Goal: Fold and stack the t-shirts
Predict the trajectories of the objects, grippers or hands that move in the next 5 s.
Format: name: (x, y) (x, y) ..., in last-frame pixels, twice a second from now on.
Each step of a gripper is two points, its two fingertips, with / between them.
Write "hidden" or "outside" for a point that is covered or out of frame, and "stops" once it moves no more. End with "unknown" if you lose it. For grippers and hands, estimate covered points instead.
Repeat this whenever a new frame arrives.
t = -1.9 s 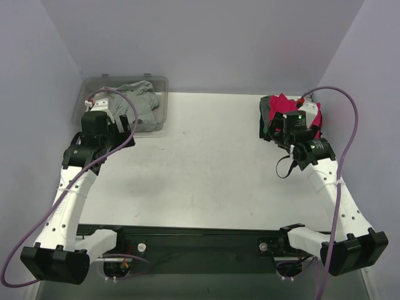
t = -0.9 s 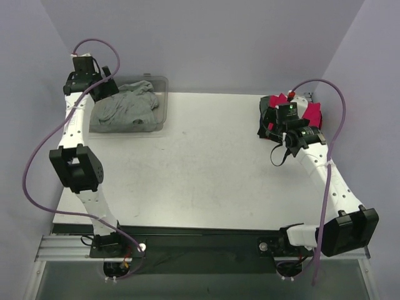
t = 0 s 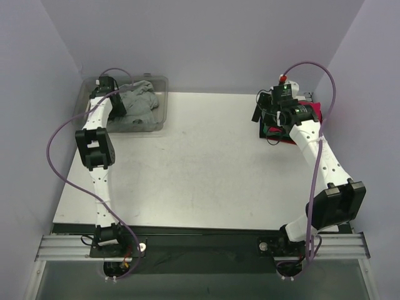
gray t-shirt: (127, 109) (154, 90) (181, 72) (213, 134) (224, 169) stops
robot's left gripper: (113, 120)/(122, 116) (119, 96)/(119, 96) (145, 16)/(145, 16) (184, 120)/(200, 119) (176, 166)/(193, 167) (178, 171)/(191, 169) (172, 168)/(185, 164) (170, 167)/(183, 164) (167, 167)/(179, 164) (167, 161)/(180, 158) (173, 162)/(178, 161)
robot's right gripper: (257, 119)/(280, 126) (257, 120)/(280, 126) (262, 121)/(286, 129) (270, 139)/(294, 148) (256, 156)/(277, 161) (237, 178)/(254, 180) (253, 179)/(265, 184) (267, 168)/(275, 173) (268, 162)/(274, 166) (271, 166)/(273, 167) (276, 165)/(277, 166)

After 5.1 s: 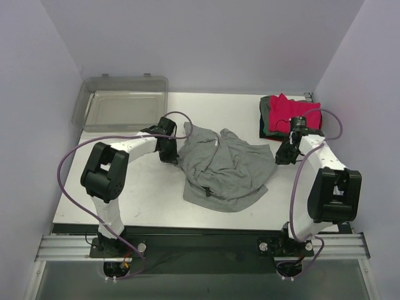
gray t-shirt: (224, 169) (225, 164) (220, 156) (216, 169) (209, 180) (209, 180) (209, 180) (209, 179) (186, 174) stops
robot's left gripper: (177, 163)/(177, 163) (162, 120)/(162, 120) (113, 94)/(113, 94) (115, 152)/(115, 152) (121, 165)/(121, 165) (110, 189)/(121, 179) (113, 186)/(120, 179) (113, 180)/(113, 180) (89, 172)/(89, 172) stops
robot's right gripper: (277, 162)/(279, 163) (297, 124)/(299, 125) (333, 94)/(336, 95) (297, 147)/(299, 149) (289, 154)/(291, 155) (288, 149)/(290, 150) (286, 148)/(287, 149) (286, 146)/(287, 147) (270, 148)/(284, 154) (271, 161)/(281, 166) (261, 166)/(272, 171)

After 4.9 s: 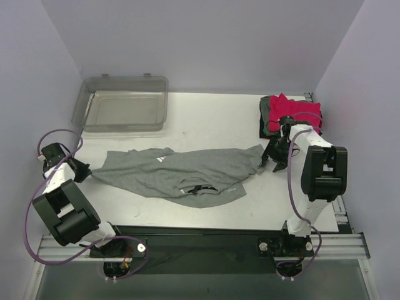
gray t-shirt: (186, 174) (186, 174) (194, 152) (195, 134) (196, 117) (190, 106) (185, 110) (186, 105) (183, 123) (186, 131) (189, 140)
robot's left gripper: (90, 172)/(90, 172) (90, 172)/(90, 172) (66, 123)/(66, 123) (54, 100)/(54, 100) (38, 67)/(38, 67) outside outside outside outside (77, 80)/(77, 80) (90, 87)/(90, 87)
robot's right gripper: (263, 166)/(273, 171) (261, 166)/(263, 167) (300, 118)/(302, 119) (316, 111)/(317, 112) (336, 85)/(338, 86) (375, 62)/(377, 64) (373, 65)/(374, 67) (385, 59)/(387, 62) (381, 60)/(383, 63) (338, 80)/(339, 82) (318, 90)/(319, 92)

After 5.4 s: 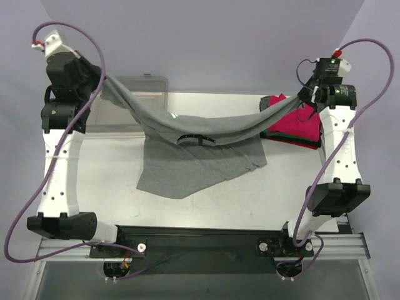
gray t-shirt: (192, 147) (211, 159) (216, 162) (216, 163) (216, 163) (216, 163) (216, 163) (216, 163) (216, 163) (218, 161) (221, 158)
robot's left gripper: (99, 68)/(99, 68) (206, 113)/(206, 113) (219, 163)/(232, 162) (151, 172)/(163, 166) (143, 178)/(155, 171) (141, 181)/(153, 174) (139, 185)/(151, 178) (138, 187)/(150, 181) (138, 189)/(146, 184) (140, 185)/(145, 183) (139, 177)/(139, 177)
robot's right gripper: (303, 97)/(305, 98) (307, 132)/(321, 141) (272, 146)/(289, 153) (249, 156)/(260, 161) (247, 159)/(255, 163) (247, 165)/(254, 168) (248, 164)/(251, 166) (248, 162)/(250, 162) (248, 160)/(250, 161) (248, 159)/(250, 160) (259, 140)/(261, 141)

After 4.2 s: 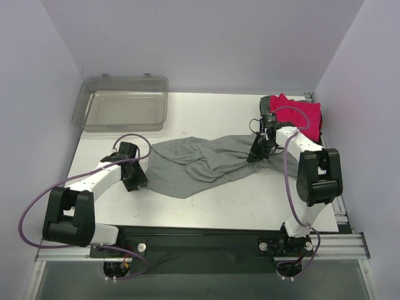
gray t-shirt: (216, 163) (219, 159) (221, 152) (219, 130) (215, 122) (212, 122) (218, 107) (212, 103) (221, 142) (224, 166) (225, 184)
robot's left gripper: (138, 188)/(145, 184) (143, 182)/(143, 182) (129, 142)/(129, 142) (93, 86)/(93, 86) (43, 44)/(43, 44) (115, 38)/(115, 38) (95, 33)/(95, 33) (4, 53)/(4, 53) (63, 41)/(63, 41) (129, 87)/(145, 80) (128, 104)/(147, 97)
robot's right gripper: (248, 160)/(250, 161) (249, 158)/(250, 159) (277, 119)/(278, 121) (348, 59)/(350, 61) outside (355, 45)/(357, 46) (397, 24)/(399, 26) outside outside (334, 45)/(342, 62) (304, 73)/(322, 91)

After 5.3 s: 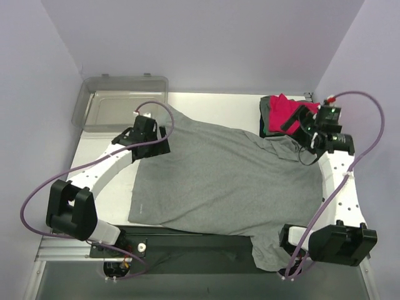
gray t-shirt: (225, 184) (225, 184) (225, 182) (226, 178) (227, 173) (227, 173) (225, 170) (224, 166) (223, 163) stops
robot's left gripper: (149, 154)/(168, 150) (155, 172)/(172, 166) (155, 167)/(171, 160) (154, 156)/(171, 151) (153, 150)/(170, 147) (153, 146)/(171, 142) (148, 169)/(166, 164) (144, 159)/(161, 153) (145, 152)/(162, 146) (140, 155)/(157, 148) (125, 185)/(137, 176)
robot's right gripper: (280, 127)/(300, 143) (261, 166)/(281, 179) (260, 170)/(279, 182) (259, 160)/(278, 171) (258, 150)/(277, 160) (254, 148)/(274, 157) (248, 169)/(269, 177) (247, 165)/(267, 174) (244, 154)/(264, 162) (242, 148)/(262, 156) (241, 147)/(260, 155)

